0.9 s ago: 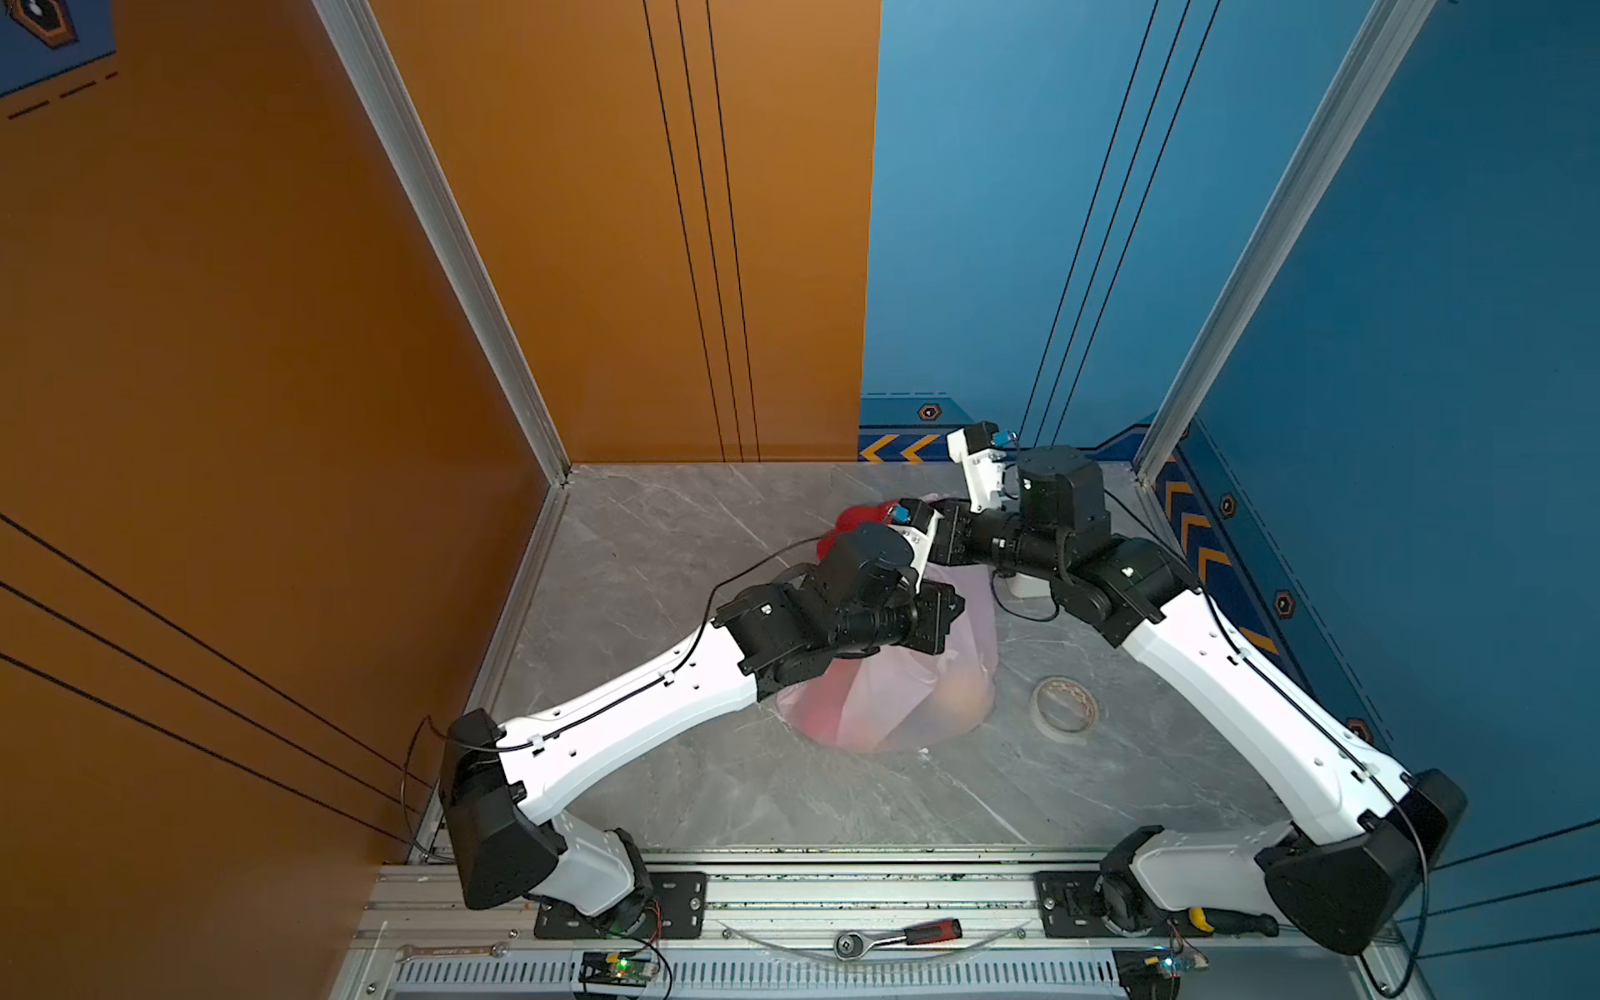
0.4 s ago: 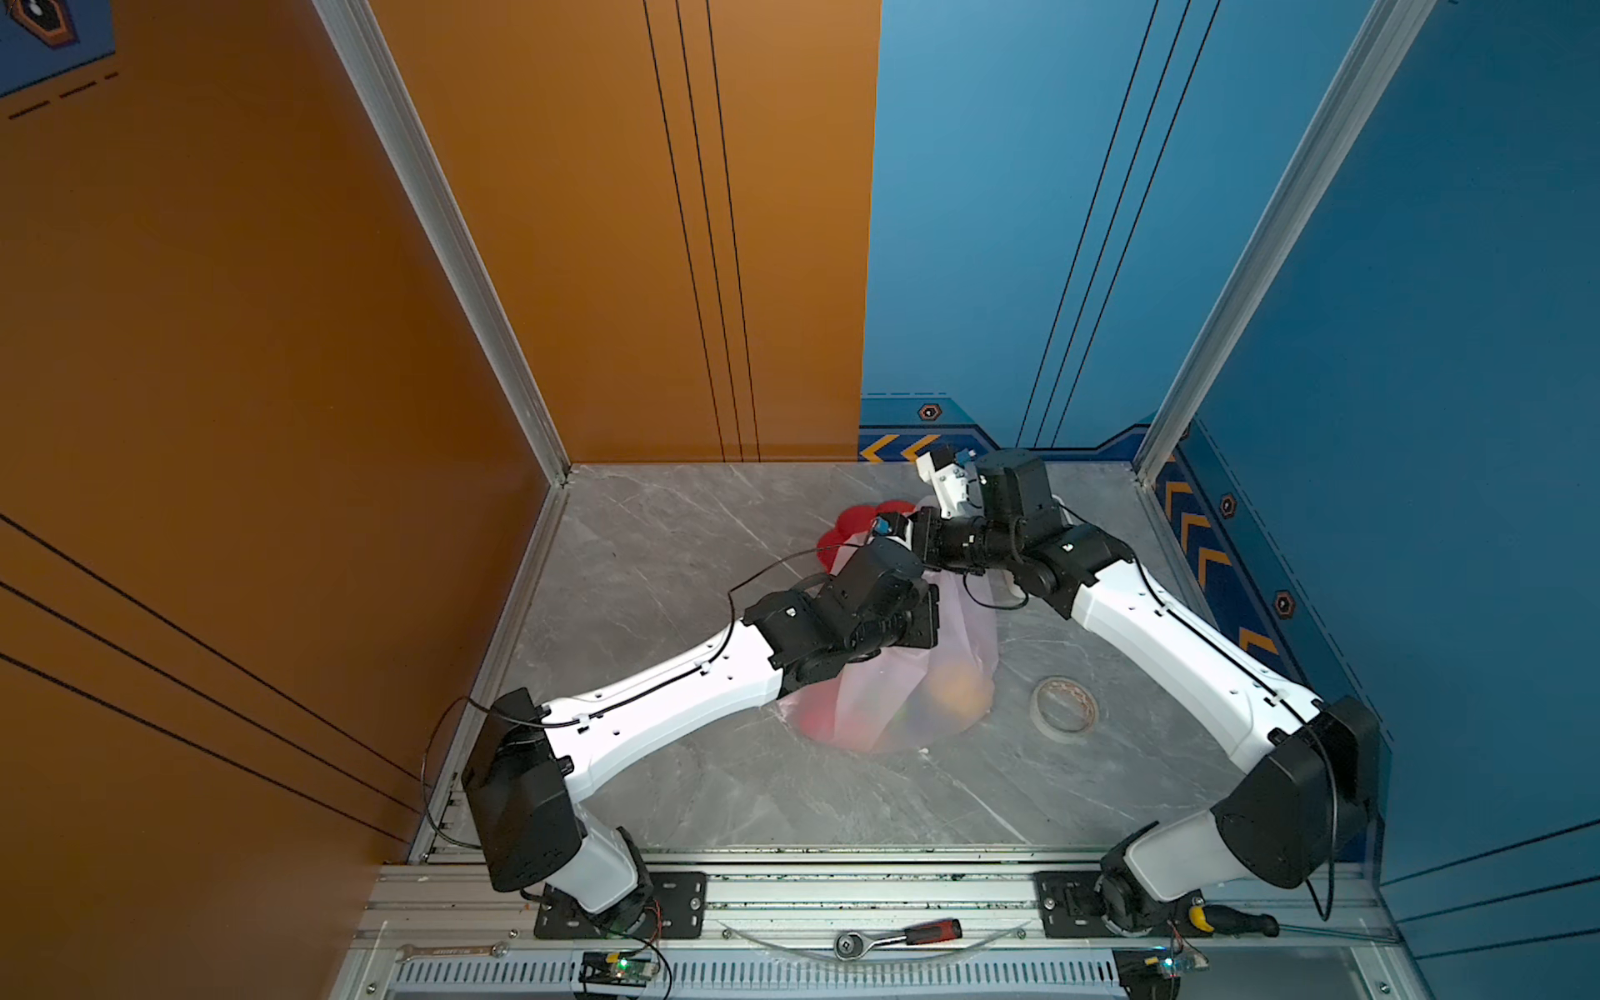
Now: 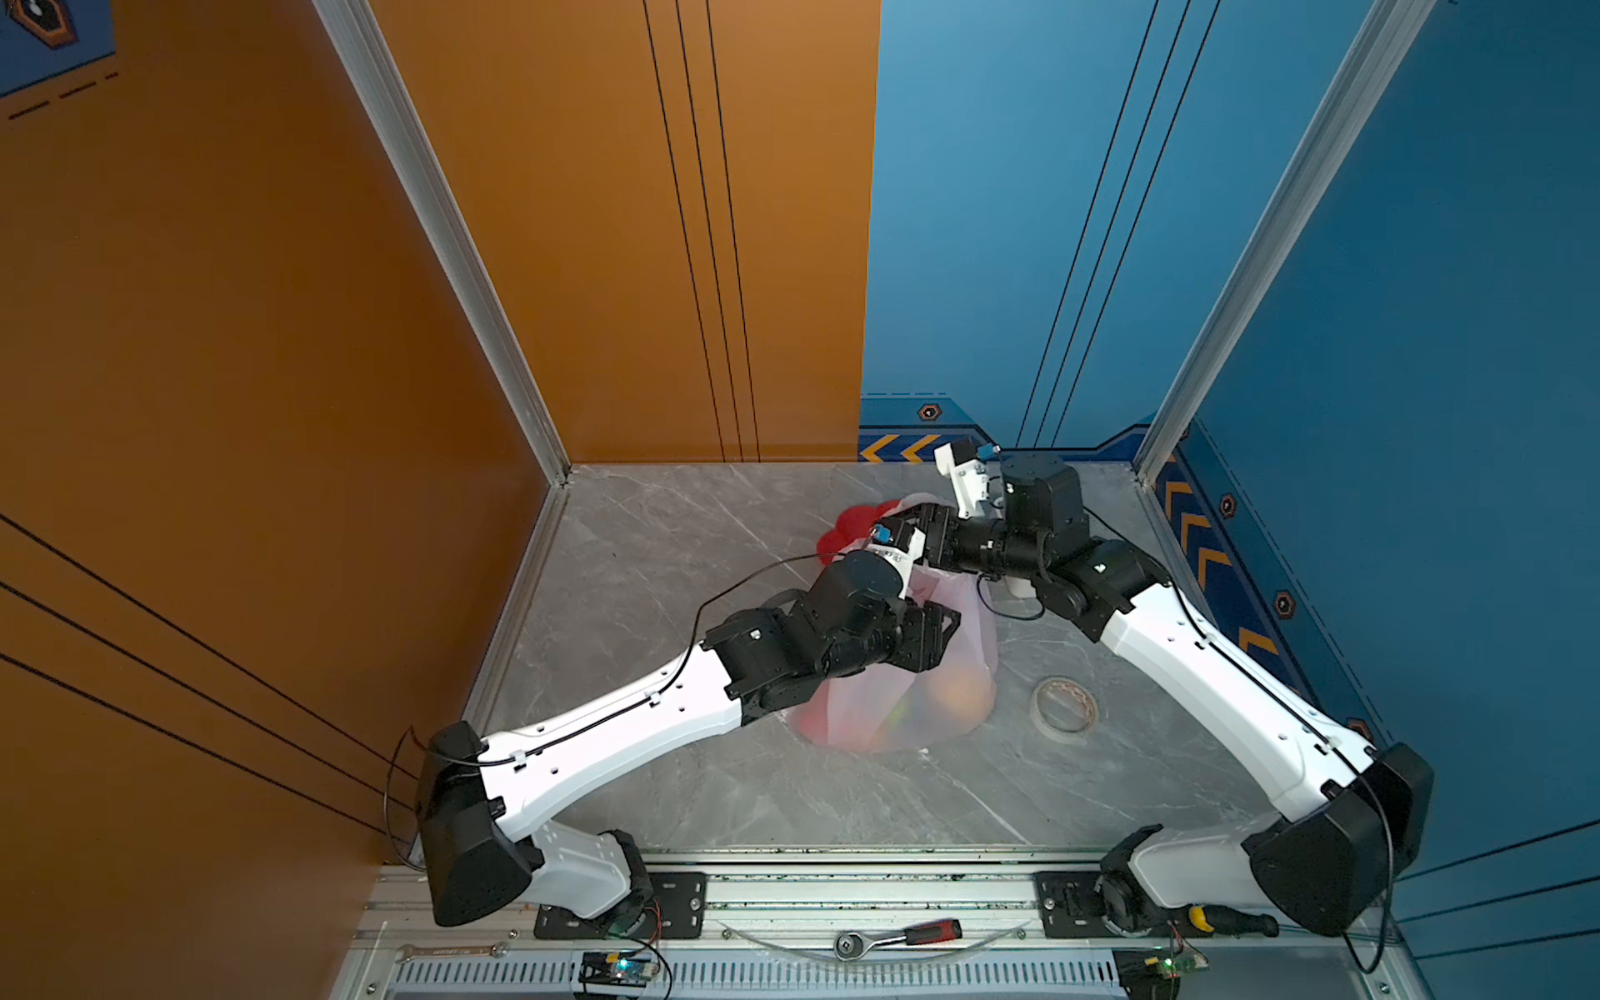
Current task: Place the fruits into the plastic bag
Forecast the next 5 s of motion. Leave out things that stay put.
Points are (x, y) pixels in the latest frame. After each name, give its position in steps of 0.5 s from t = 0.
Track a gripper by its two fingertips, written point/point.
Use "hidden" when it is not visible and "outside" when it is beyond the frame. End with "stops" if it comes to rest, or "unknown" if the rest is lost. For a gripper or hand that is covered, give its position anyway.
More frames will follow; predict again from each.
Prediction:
robot's left gripper: (920, 609)/(961, 620) (860, 582)/(912, 601) (688, 591)/(750, 591) (608, 641)/(673, 613) (594, 653)/(655, 622) (580, 649)/(645, 619) (572, 635)/(642, 611) (587, 632)/(652, 617) (594, 619)/(658, 605) (612, 618)/(672, 608) (618, 603)/(679, 597)
robot's right gripper: (874, 529)/(896, 535) (940, 515)/(977, 524) (1038, 511)/(1088, 535) (1069, 537)/(1124, 571) (1068, 569)/(1126, 590) (1046, 572)/(1111, 577) (1036, 595)/(1100, 597) (1034, 602)/(1097, 604) (1037, 599)/(1100, 602) (1036, 613)/(1098, 617) (1044, 599)/(1106, 605)

